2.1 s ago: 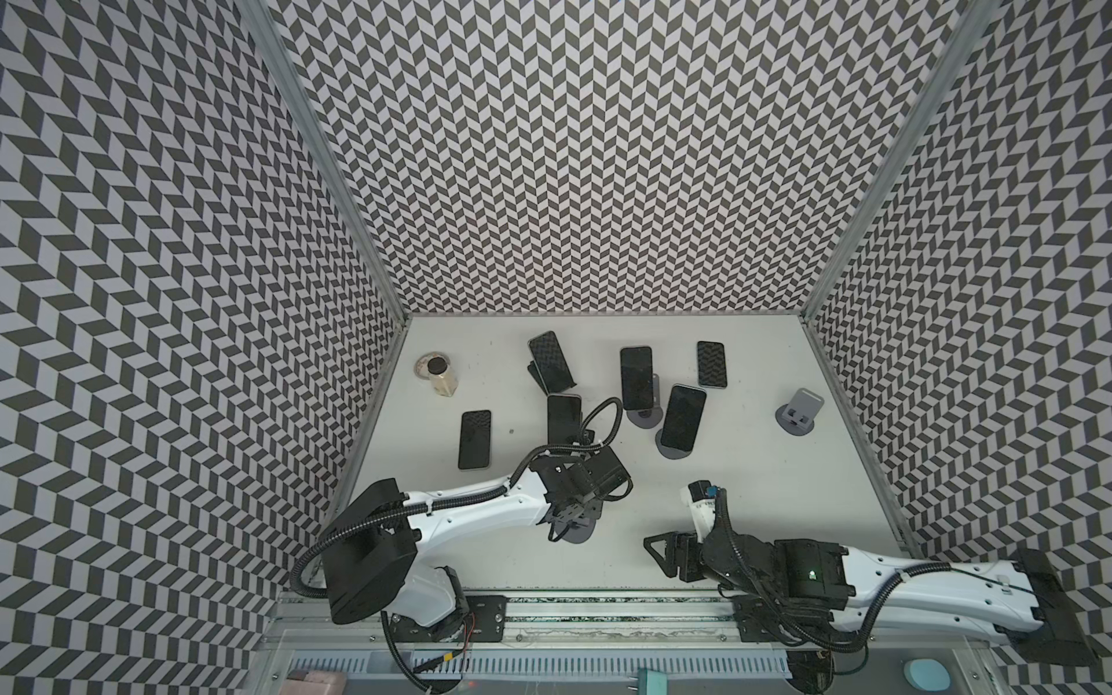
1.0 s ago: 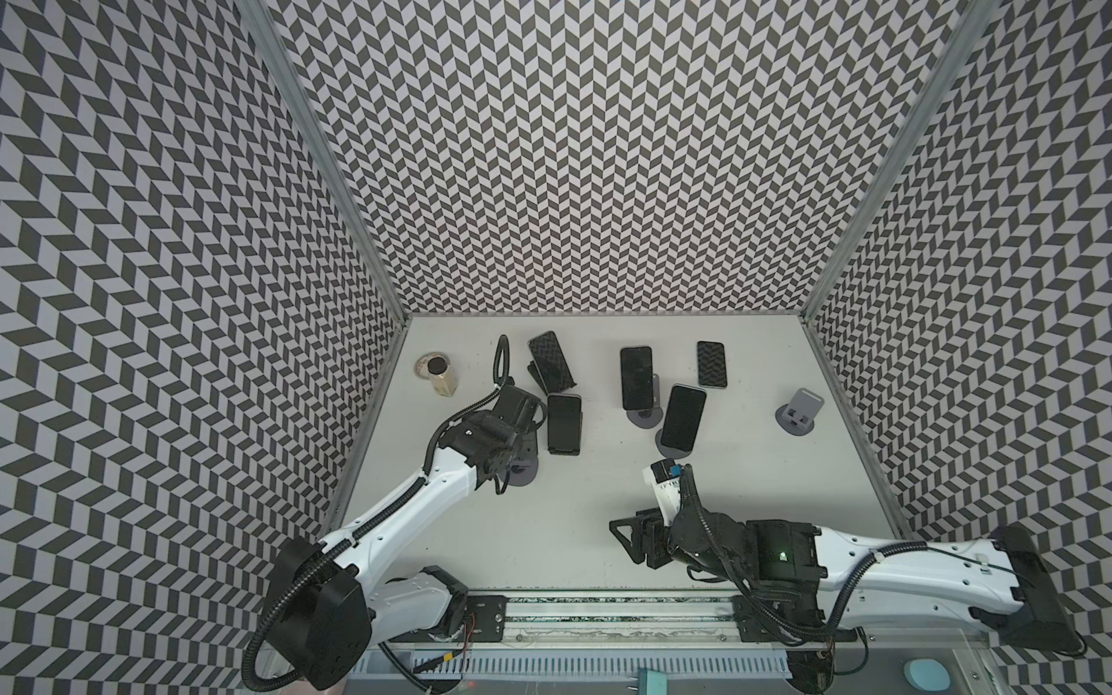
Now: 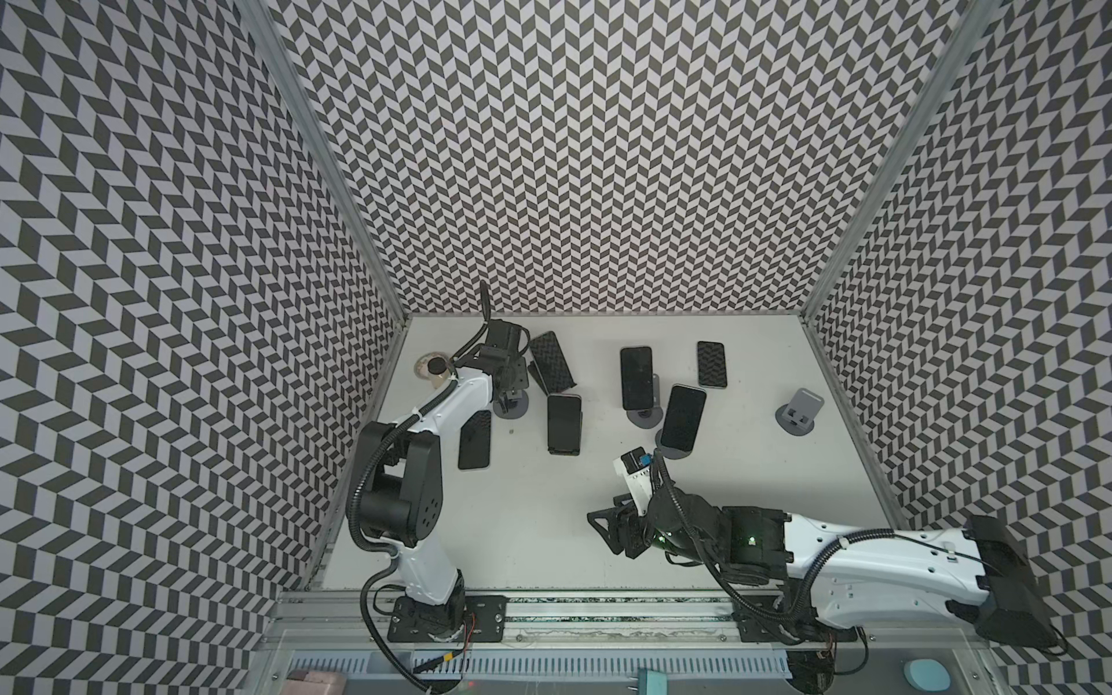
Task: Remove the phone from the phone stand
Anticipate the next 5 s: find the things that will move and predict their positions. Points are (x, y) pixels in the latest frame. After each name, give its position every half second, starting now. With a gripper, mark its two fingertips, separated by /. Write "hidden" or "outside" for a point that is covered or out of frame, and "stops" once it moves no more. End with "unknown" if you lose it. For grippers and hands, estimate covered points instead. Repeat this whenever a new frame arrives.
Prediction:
grey phone stand: (509, 393) (500, 372) (497, 370) (497, 370) (497, 370) (497, 370) hidden (497, 370) stops
left gripper: (500, 386)/(520, 386) (492, 365)/(511, 365) (490, 363)/(510, 363) (488, 363)/(514, 363) (485, 357)/(515, 357) (482, 346)/(512, 346) (509, 370)/(533, 368) (545, 410)/(566, 399) (557, 449)/(583, 424) (563, 487)/(594, 448) (566, 488)/(598, 451)
right gripper: (587, 514)/(613, 551) (589, 501)/(613, 535) (586, 504)/(612, 536) (584, 506)/(610, 537) (583, 507)/(609, 537) (583, 506)/(609, 536) (595, 493)/(621, 527) (616, 490)/(643, 525) (630, 482)/(654, 518) (641, 473)/(660, 509) (657, 451)/(668, 484)

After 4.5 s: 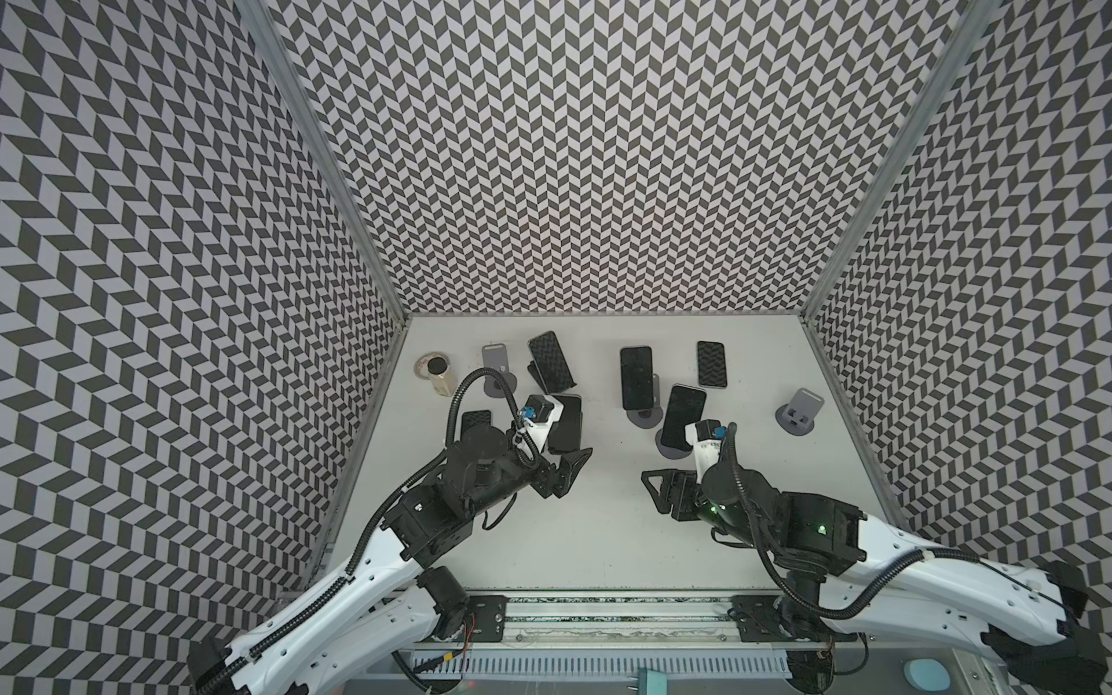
left gripper: (563, 487)/(594, 448) (566, 488)/(598, 451) (568, 489)/(602, 454) (571, 481)/(605, 446) (574, 459)/(605, 424) (576, 444)/(608, 408) (576, 450)/(608, 420) (575, 458)/(607, 434) (577, 463)/(608, 442) stops
right gripper: (641, 473)/(660, 509) (657, 451)/(668, 484) (673, 428)/(675, 460) (683, 413)/(679, 443) (682, 406)/(678, 437) (684, 402)/(681, 434) (682, 400)/(676, 434) (678, 399)/(668, 434) (673, 395)/(663, 430) stops

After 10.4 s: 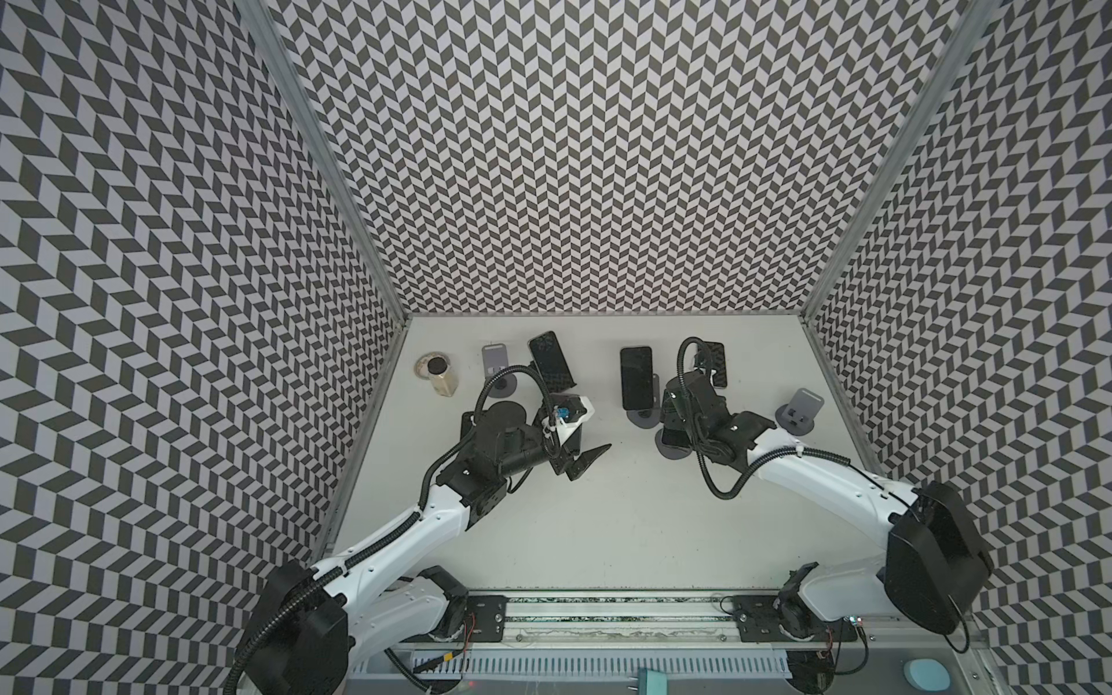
black phone: (681, 415) (679, 412) (681, 411) (687, 414) (701, 418) (719, 423) (745, 425) (760, 426) (755, 432) (749, 444) (747, 457)
left gripper: (580, 462)/(612, 445) (580, 462)/(613, 445) (581, 463)/(614, 445) (586, 465)/(619, 450) (609, 470)/(638, 466) (639, 464)/(662, 478) (677, 447)/(689, 483) (696, 439)/(706, 490) stops
right gripper: (672, 394)/(667, 415) (672, 393)/(667, 414) (675, 394)/(672, 416) (680, 400)/(676, 423) (689, 402)/(687, 429) (706, 404)/(704, 433) (733, 405)/(731, 433) (746, 404)/(745, 432) (743, 409)/(741, 434) (738, 421)/(736, 444) (737, 433)/(736, 454)

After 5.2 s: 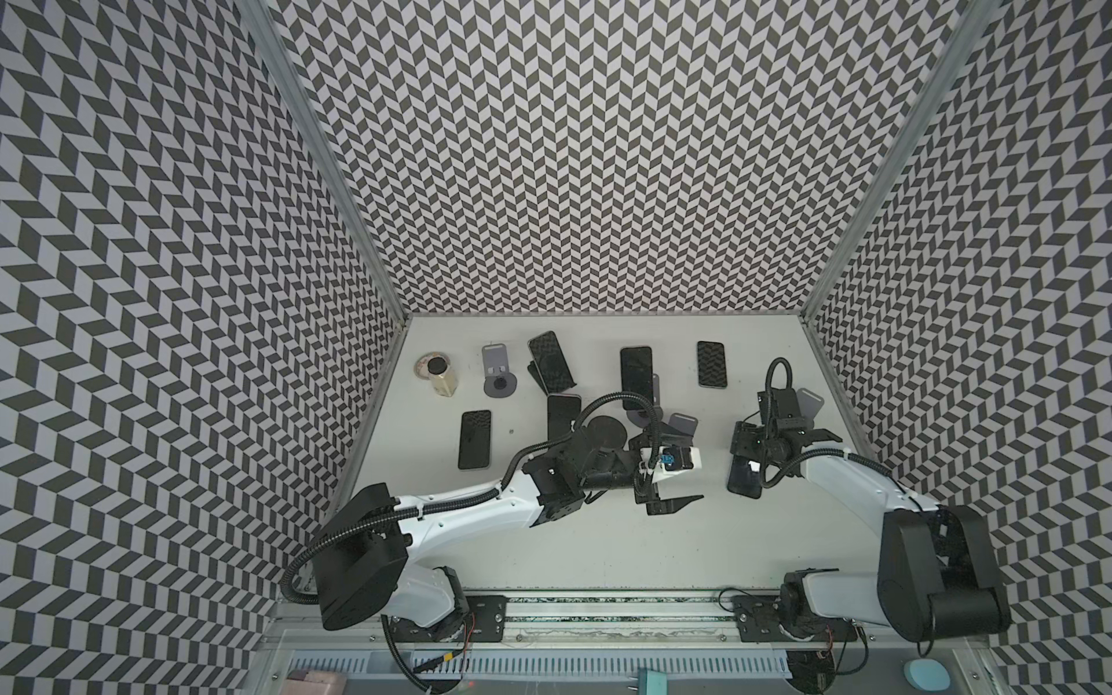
black phone: (747, 462) (749, 463) (748, 456) (747, 446) (749, 429) (749, 422) stops
right gripper: (737, 436)/(737, 457) (734, 437)/(742, 455) (733, 431)/(743, 447) (732, 422)/(744, 436) (734, 405)/(746, 419) (735, 397)/(747, 411) (734, 395)/(747, 410) (733, 391)/(746, 409) (731, 379)/(741, 404) (742, 349)/(737, 374) (744, 342)/(740, 369)

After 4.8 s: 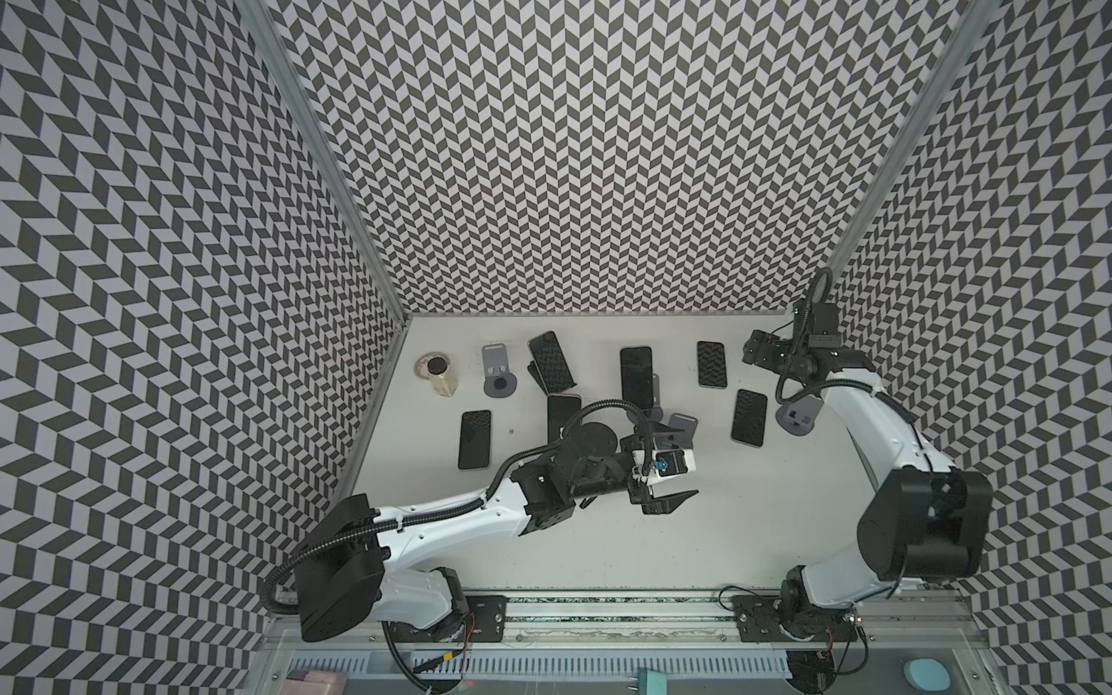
left gripper: (690, 445)/(700, 492) (659, 434)/(683, 460) (617, 443)/(646, 451) (575, 452)/(610, 441) (553, 455)/(587, 438) (535, 464)/(568, 443) (534, 460)/(566, 440) (540, 457)/(570, 438) (552, 450)/(581, 432) (561, 440)/(590, 423) (562, 434)/(591, 420)
right gripper: (752, 334)/(744, 360) (731, 354)/(735, 384) (722, 373)/(733, 407) (712, 391)/(731, 431) (700, 396)/(723, 434) (690, 400)/(716, 440) (690, 401)/(715, 441) (688, 401)/(712, 440) (685, 402)/(710, 440) stops

